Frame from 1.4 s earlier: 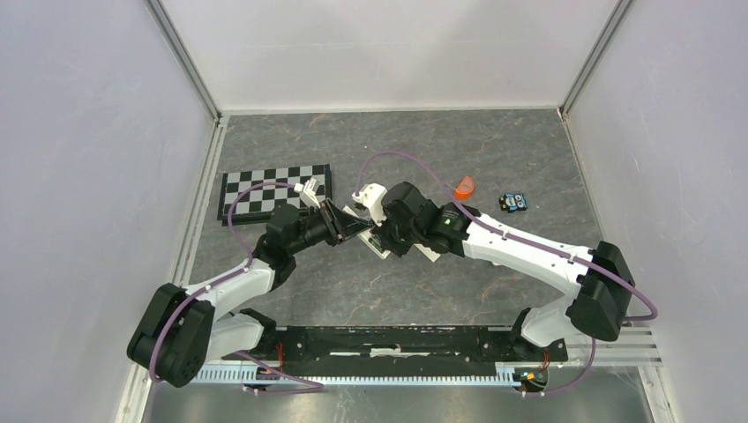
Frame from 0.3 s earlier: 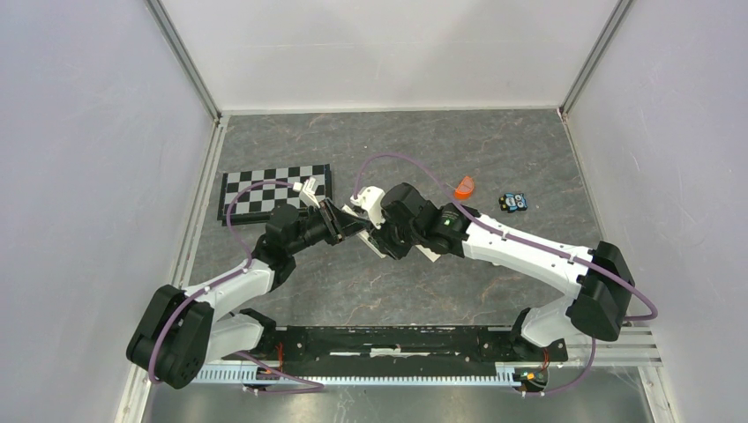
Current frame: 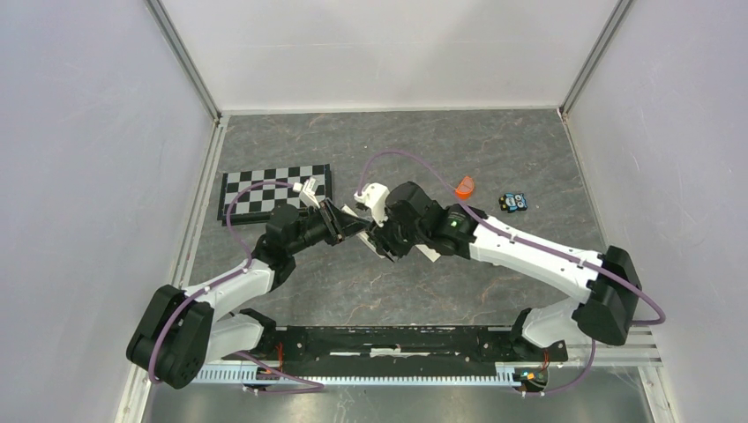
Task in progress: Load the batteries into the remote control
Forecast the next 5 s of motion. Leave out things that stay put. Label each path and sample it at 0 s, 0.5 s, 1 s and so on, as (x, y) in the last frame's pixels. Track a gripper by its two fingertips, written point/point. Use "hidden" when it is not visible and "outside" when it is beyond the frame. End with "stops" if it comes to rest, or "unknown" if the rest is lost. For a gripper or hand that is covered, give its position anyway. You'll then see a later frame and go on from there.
white remote control with battery compartment: (365, 231) (365, 222) (366, 212) stops
robot's left gripper: (367, 224)/(370, 222) (369, 222)/(371, 218) (370, 209)/(370, 203) (370, 200)/(368, 194) stops
robot's right gripper: (378, 250)/(385, 239) (380, 232)/(406, 211) (398, 217)/(423, 206) (397, 210)/(409, 207) (392, 209)/(399, 210) (389, 209)/(394, 209) (389, 209)/(393, 210) (391, 208)/(400, 210) (389, 208)/(396, 211) (388, 208)/(392, 210) (384, 204)/(394, 204)

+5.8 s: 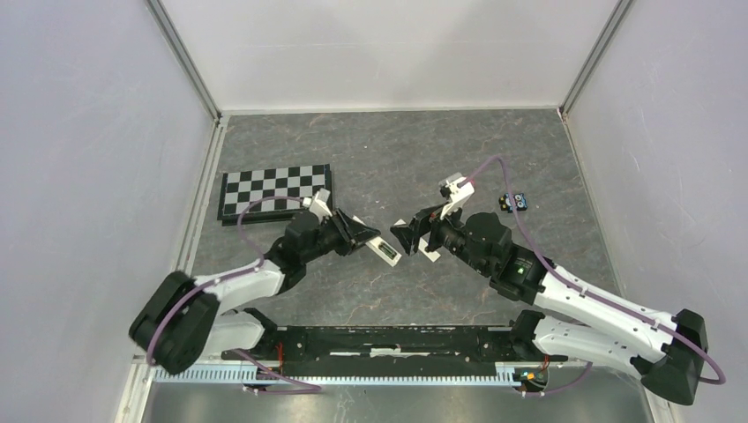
white remote control with battery compartment: (375, 241) (380, 251) (382, 256) (384, 258) (384, 261) (388, 267) stops
robot's left gripper: (375, 234)/(379, 231) (379, 248)/(383, 244) (377, 249)/(381, 245) (373, 253)/(380, 245) (345, 246)/(363, 229) (311, 253)/(331, 235) (306, 247)/(329, 229) (317, 241)/(339, 227) (326, 238)/(348, 226) (327, 237)/(348, 225) (336, 235)/(356, 225)
robot's right gripper: (393, 226)/(419, 211) (388, 266)/(407, 244) (388, 274)/(400, 259) (383, 266)/(387, 259) (395, 266)/(397, 258) (404, 272)/(405, 264) (401, 278)/(405, 257) (408, 241)/(421, 223) (413, 253)/(425, 238) (416, 252)/(425, 240) (421, 246)/(425, 241)

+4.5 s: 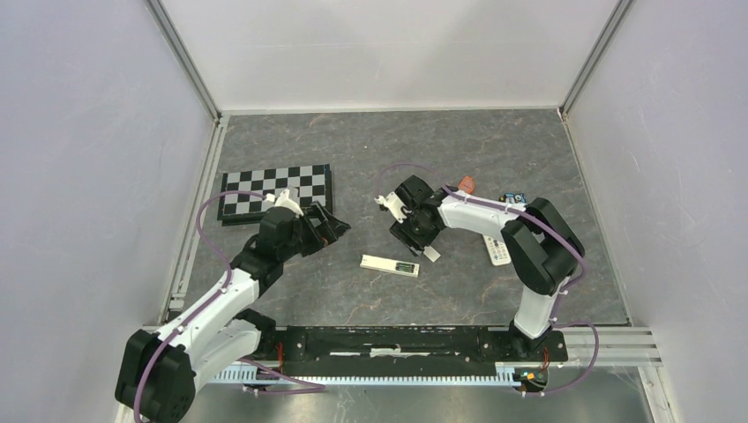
robot's left gripper: (326, 237)/(348, 225) (335, 234)/(355, 224) (345, 239)/(365, 229) (346, 237)/(365, 228) (347, 237)/(366, 228) (353, 238)/(372, 228) (355, 240)/(374, 229) (354, 238)/(373, 227) (354, 238)/(373, 227) (358, 242)/(376, 231) (368, 237)/(381, 227)
robot's right gripper: (415, 253)/(425, 240) (421, 246)/(425, 241) (421, 249)/(427, 240) (430, 259)/(439, 247) (433, 259)/(437, 253) (433, 253)/(435, 249) (424, 250)/(435, 237) (402, 230)/(415, 220) (402, 226)/(408, 222) (404, 229)/(409, 224) (402, 234)/(409, 227)

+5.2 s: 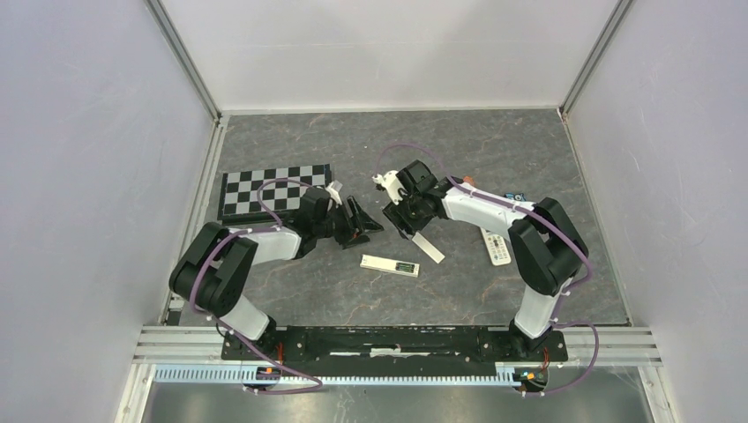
robot's left gripper: (370, 238)/(383, 228) (373, 236)/(386, 225) (374, 238)/(388, 227) (376, 235)/(388, 226) (367, 233)/(378, 225) (366, 232)/(377, 224) (366, 234)/(377, 225) (367, 234)/(379, 225) (380, 224)/(392, 216) (393, 224)/(404, 218) (389, 227)/(403, 220)
robot's right gripper: (403, 234)/(415, 221) (407, 233)/(414, 225) (404, 231)/(408, 227) (401, 238)/(412, 223) (394, 234)/(403, 221) (391, 232)/(397, 224) (391, 229)/(394, 224) (392, 226)/(396, 219) (431, 241)/(450, 233) (432, 253)/(447, 255) (429, 248)/(440, 252)

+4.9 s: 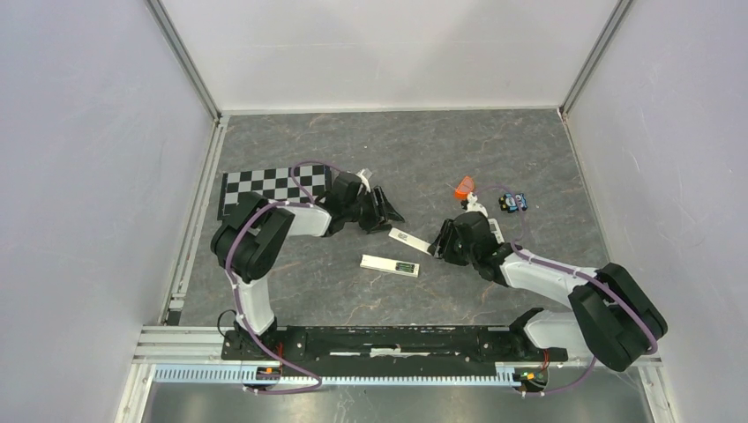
slim white battery cover: (414, 242) (411, 242) (410, 247) (410, 251) stops
robot's left gripper: (392, 227)/(404, 220) (385, 228)/(399, 221) (386, 236)/(397, 230) (386, 243)/(398, 237) (384, 244)/(397, 238) (379, 249)/(393, 243) (372, 256)/(386, 250) (374, 246)/(391, 240) (383, 249)/(397, 244) stops
robot's right gripper: (429, 249)/(441, 252) (428, 248)/(439, 251) (426, 250)/(437, 253) (428, 252)/(439, 255) (427, 253)/(438, 255) (417, 263)/(427, 264) (415, 269)/(426, 270) (429, 261)/(446, 263) (426, 259)/(439, 260) stops

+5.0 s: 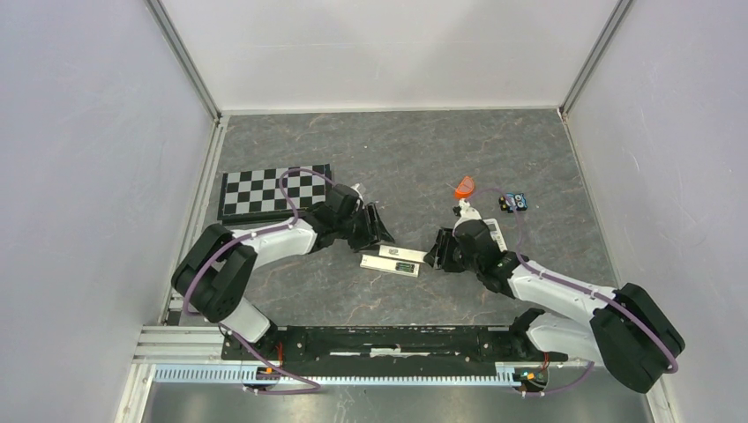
slim white battery cover: (406, 255) (399, 261) (394, 265) (394, 265) (394, 265) (395, 265) (395, 265) (395, 265) (395, 262) (395, 256) (401, 255)
robot's left gripper: (381, 247)/(395, 241) (372, 256)/(386, 250) (368, 260)/(382, 255) (363, 259)/(378, 254) (358, 258)/(376, 254) (349, 255)/(371, 250) (345, 253)/(367, 247) (343, 253)/(364, 247) (342, 257)/(363, 251) (341, 262)/(359, 256) (334, 250)/(356, 243)
robot's right gripper: (424, 258)/(435, 259) (417, 266)/(428, 266) (415, 267)/(426, 267) (413, 263)/(432, 264) (415, 263)/(431, 266) (416, 270)/(425, 271) (415, 266)/(423, 267) (417, 266)/(421, 267) (417, 264)/(417, 264) (420, 261)/(420, 261) (423, 261)/(423, 261)

